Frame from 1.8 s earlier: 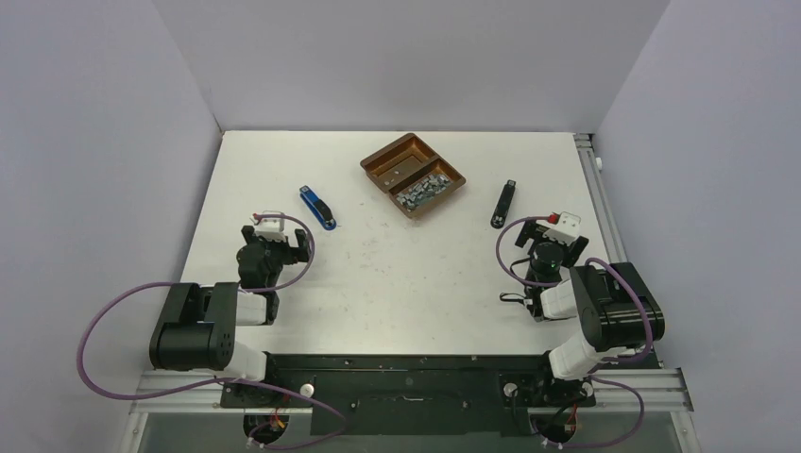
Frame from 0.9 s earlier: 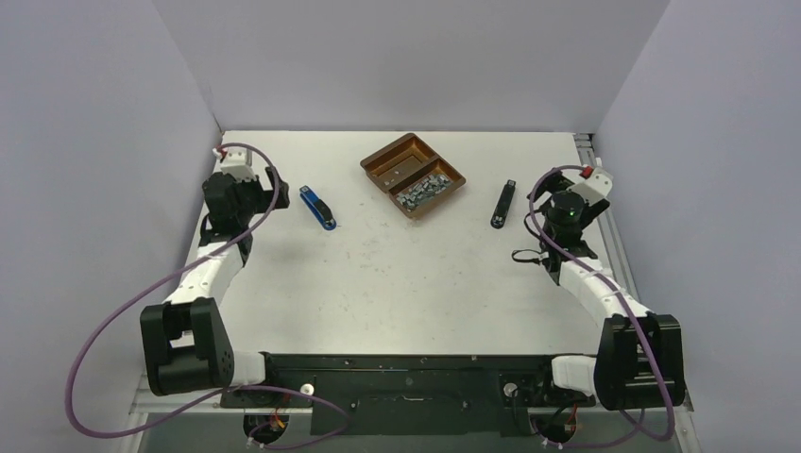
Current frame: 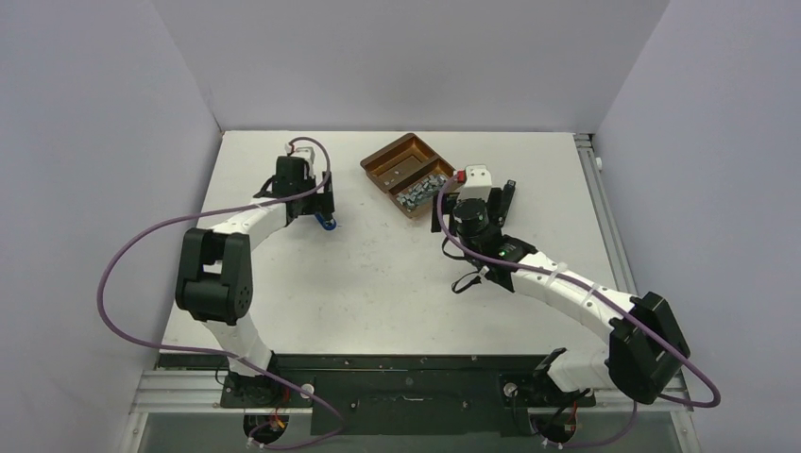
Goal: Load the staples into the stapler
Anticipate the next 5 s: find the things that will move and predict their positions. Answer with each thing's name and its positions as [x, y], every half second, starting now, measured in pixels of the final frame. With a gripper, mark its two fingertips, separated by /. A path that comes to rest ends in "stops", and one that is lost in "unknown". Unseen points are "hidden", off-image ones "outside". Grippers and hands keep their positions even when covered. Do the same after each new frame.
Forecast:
blue stapler: [318, 208] [318, 208] [330, 226] [345, 252] [348, 258] [348, 258] [347, 261] [347, 267] [351, 272] [354, 275] hidden
robot's left gripper: [298, 207]/[331, 205] [314, 207]/[330, 207] [325, 224]/[334, 225] [337, 259]/[347, 260] [331, 257]/[364, 258] [273, 203]/[306, 198] [272, 209]/[304, 206] [275, 212]/[307, 212] [309, 221]/[332, 244] [350, 251]/[354, 287] [363, 258]/[352, 287]
robot's right gripper: [439, 208]/[477, 206] [431, 217]/[468, 212] [423, 221]/[461, 214] [421, 234]/[458, 228] [404, 247]/[440, 240] [346, 258]/[379, 245] [335, 265]/[361, 253] [353, 279]/[362, 271] [348, 285]/[374, 260] [393, 281]/[422, 265] [398, 285]/[426, 273]

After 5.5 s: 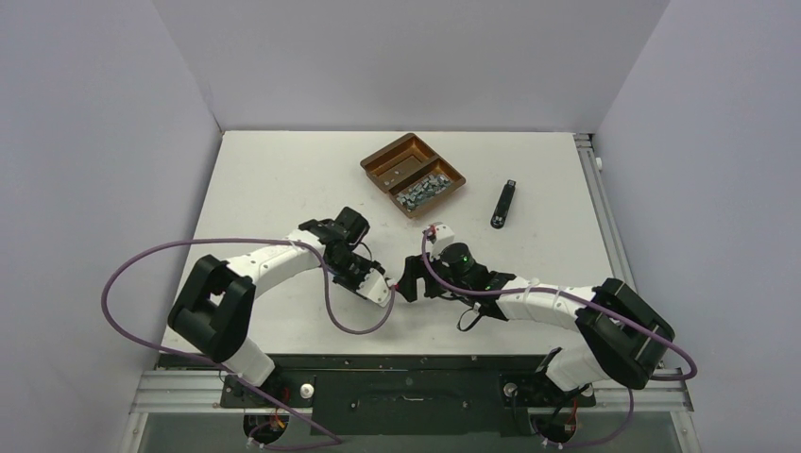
robot's left gripper: [368, 280]/[363, 288] [373, 267]/[369, 276] [373, 272]/[369, 282] [371, 269]/[367, 279] [346, 254]/[345, 264] [322, 241]/[322, 251] [301, 240]/[302, 243] [275, 212]/[283, 245] [312, 225]/[327, 256] [307, 209]/[327, 237] [301, 206]/[321, 235]
robot's right gripper: [397, 287]/[423, 276] [386, 294]/[408, 284] [378, 287]/[391, 281] [381, 286]/[384, 285] [387, 285]/[389, 284] [388, 286]/[390, 286] [388, 302]/[390, 302] stops

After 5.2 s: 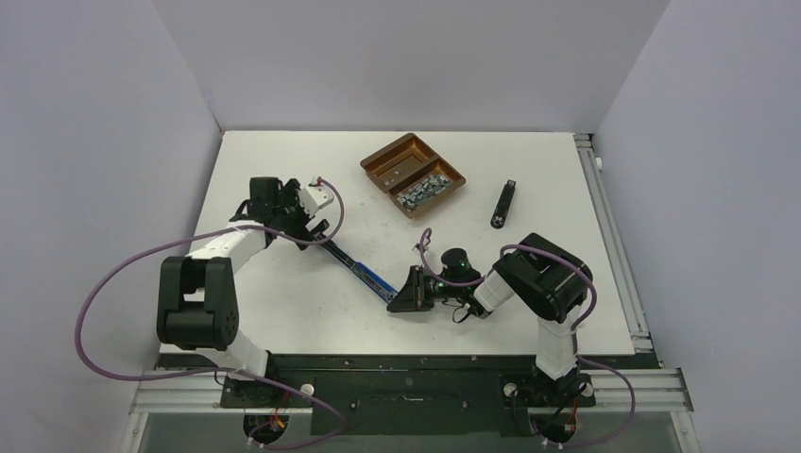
robot's left gripper: [299, 206]/[319, 234] [298, 205]/[319, 231] [264, 183]/[295, 200] [243, 181]/[279, 191] [237, 178]/[274, 186] [235, 179]/[274, 186] [233, 176]/[272, 183] [233, 177]/[272, 184] [230, 166]/[269, 175] [241, 173]/[278, 185] [278, 194]/[310, 210]
robot's right gripper: [387, 308]/[389, 308] [382, 307]/[397, 304] [371, 282]/[397, 265] [361, 282]/[378, 269] [358, 280]/[365, 275] [332, 279]/[364, 268] [345, 273]/[357, 268] [342, 270]/[353, 267] [340, 246]/[376, 240] [479, 184]/[510, 196] [492, 204]/[513, 210]

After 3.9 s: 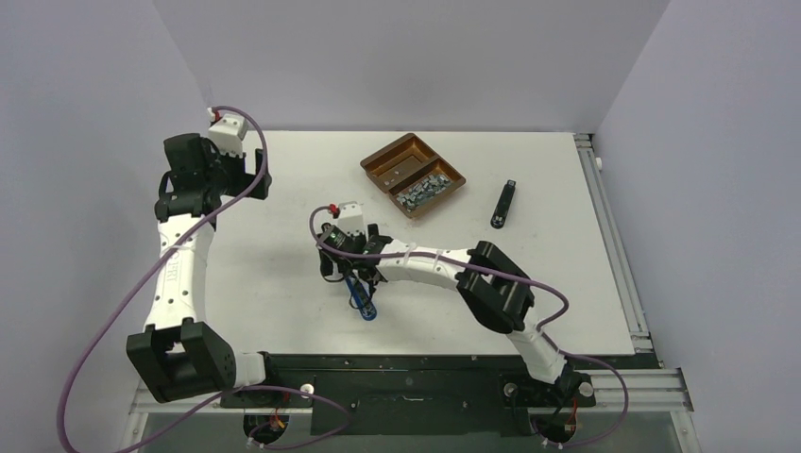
black stapler: [503, 204] [503, 204] [503, 204] [500, 208] [443, 253] hidden hidden hidden hidden hidden hidden
robot's left gripper: [231, 170]/[270, 178] [239, 171]/[276, 183] [266, 189]/[300, 204] [290, 204]/[321, 221] [295, 209]/[325, 229] [316, 218]/[341, 243] [349, 229]/[356, 269] [406, 257]/[390, 290] [421, 279]/[397, 299] [420, 287]/[412, 294] [424, 277]/[416, 284]
robot's right gripper: [333, 261]/[368, 254] [461, 178]/[493, 190] [489, 201]/[514, 208] [497, 206]/[507, 209] [439, 255]/[450, 254] [402, 287]/[420, 279] [414, 279]/[443, 271] [441, 291]/[464, 289] [441, 290]/[461, 291] [442, 293]/[460, 295] [426, 298]/[439, 299]

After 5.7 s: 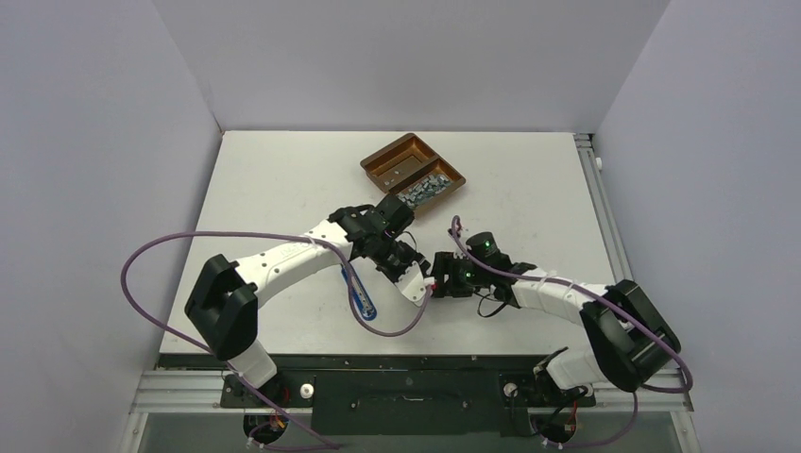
black stapler: hidden [405, 281] [405, 282] [406, 284] [409, 285] [409, 277] [402, 264] [394, 264] [388, 269] stops
robot's left gripper: [419, 270]/[412, 278] [410, 266]/[404, 275] [410, 270]/[404, 279] [411, 270]/[405, 279] [410, 264]/[406, 274] [395, 240]/[392, 252] [379, 227]/[379, 238] [376, 222]/[374, 232] [371, 231]/[370, 240] [364, 233]/[363, 242] [359, 204]/[362, 230]
robot's right gripper: [421, 292]/[437, 292] [422, 290]/[442, 282] [412, 291]/[429, 283] [413, 292]/[419, 288] [418, 293]/[425, 291] [420, 293]/[427, 291] [417, 292]/[422, 290] [411, 293]/[415, 292] [408, 301]/[412, 299] stops

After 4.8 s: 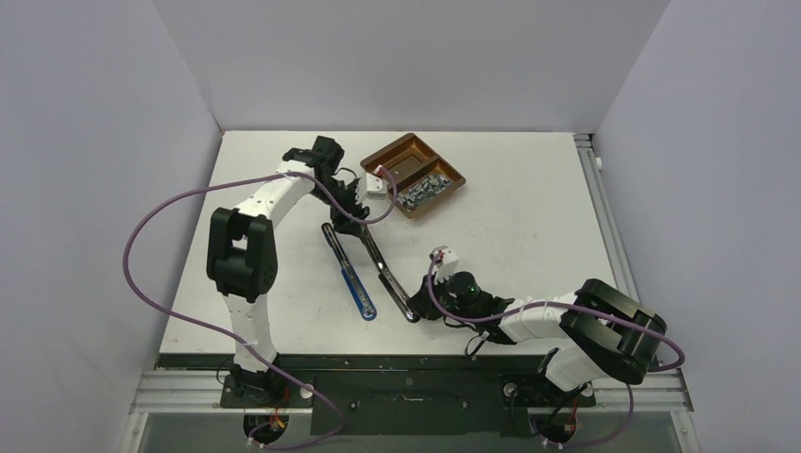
robot's left gripper: [361, 218]/[362, 235] [353, 198]/[361, 227] [312, 142]/[342, 163] [292, 154]/[327, 170] [287, 165]/[323, 180] [283, 163]/[320, 179] [284, 163]/[320, 180] [280, 157]/[316, 171] [283, 178]/[318, 190] [287, 180]/[320, 192] [295, 178]/[327, 189]
robot's right gripper: [408, 302]/[411, 301] [409, 305]/[414, 302] [394, 291]/[420, 280] [385, 287]/[404, 277] [382, 278]/[390, 274] [375, 269]/[388, 265] [368, 227]/[402, 220] [404, 162]/[427, 164] [401, 171]/[421, 175] [398, 178]/[419, 185] [398, 177]/[419, 185]

